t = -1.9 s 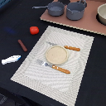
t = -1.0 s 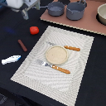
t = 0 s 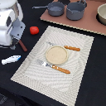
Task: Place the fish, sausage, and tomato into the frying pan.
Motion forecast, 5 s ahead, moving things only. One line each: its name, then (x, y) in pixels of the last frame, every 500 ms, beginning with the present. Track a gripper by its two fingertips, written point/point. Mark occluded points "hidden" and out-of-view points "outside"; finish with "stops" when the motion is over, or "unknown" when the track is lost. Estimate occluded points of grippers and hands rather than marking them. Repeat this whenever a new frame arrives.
white and blue toy fish: (11, 60) (11, 60) (11, 60) (11, 60) hidden hidden hidden hidden (17, 45) (31, 22) (41, 10)
robot gripper: (13, 49)/(20, 35) (12, 53)/(17, 39) (11, 58)/(14, 44) (11, 62)/(13, 48) (12, 64)/(13, 51) (13, 65)/(13, 53) (13, 63)/(13, 56) (14, 60)/(13, 55) (22, 47)/(20, 42) (38, 25)/(34, 19) (47, 12)/(43, 7)

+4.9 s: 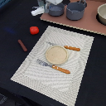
white and blue toy fish: (40, 11) (46, 6) (50, 2) (53, 1) (56, 7) (56, 8) stops
robot gripper: (47, 13)/(42, 8) (51, 8)/(47, 3) (55, 3)/(52, 0) (58, 2)/(54, 0) (60, 3)/(52, 0) (62, 4)/(51, 0) (59, 9)/(48, 2) (53, 14)/(44, 7) (45, 23)/(36, 14) (37, 30)/(31, 19) (27, 34)/(29, 22)

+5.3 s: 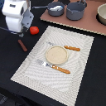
brown toy sausage: (23, 46) (23, 46) (23, 46) (23, 46) (23, 46) (23, 44) (27, 35) (30, 27) (34, 19) (42, 11) (50, 3)
robot gripper: (21, 37)/(27, 26) (19, 41)/(29, 31) (16, 44)/(30, 36) (16, 47)/(30, 40) (16, 48)/(29, 42) (18, 48)/(29, 42) (22, 39)/(31, 35) (27, 31)/(34, 27) (32, 22)/(37, 19) (41, 14)/(44, 11) (49, 6)/(52, 3)

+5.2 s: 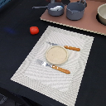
brown toy sausage: (54, 0) (57, 1) (55, 2) (55, 7) (55, 10) stops
robot gripper: (53, 3)/(55, 0) (57, 3)/(58, 0) (54, 5)/(56, 1) (53, 7)/(57, 1) (53, 6)/(58, 0) (48, 11)/(54, 4) (42, 17)/(49, 8) (35, 23)/(40, 13) (34, 26)/(34, 16) (35, 30)/(34, 19) (36, 33)/(33, 23)

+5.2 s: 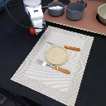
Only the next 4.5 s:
red toy tomato: (34, 30) (36, 28) (37, 25) (39, 22) (45, 15) (51, 8) (57, 1) (56, 1) (56, 3) (57, 5)
robot gripper: (37, 34)/(33, 24) (38, 32)/(34, 23) (39, 30)/(36, 21) (41, 27)/(37, 20) (47, 20)/(43, 13) (54, 12)/(49, 7) (60, 4)/(55, 0) (59, 5)/(53, 1) (59, 5)/(51, 1) (61, 5)/(50, 0)

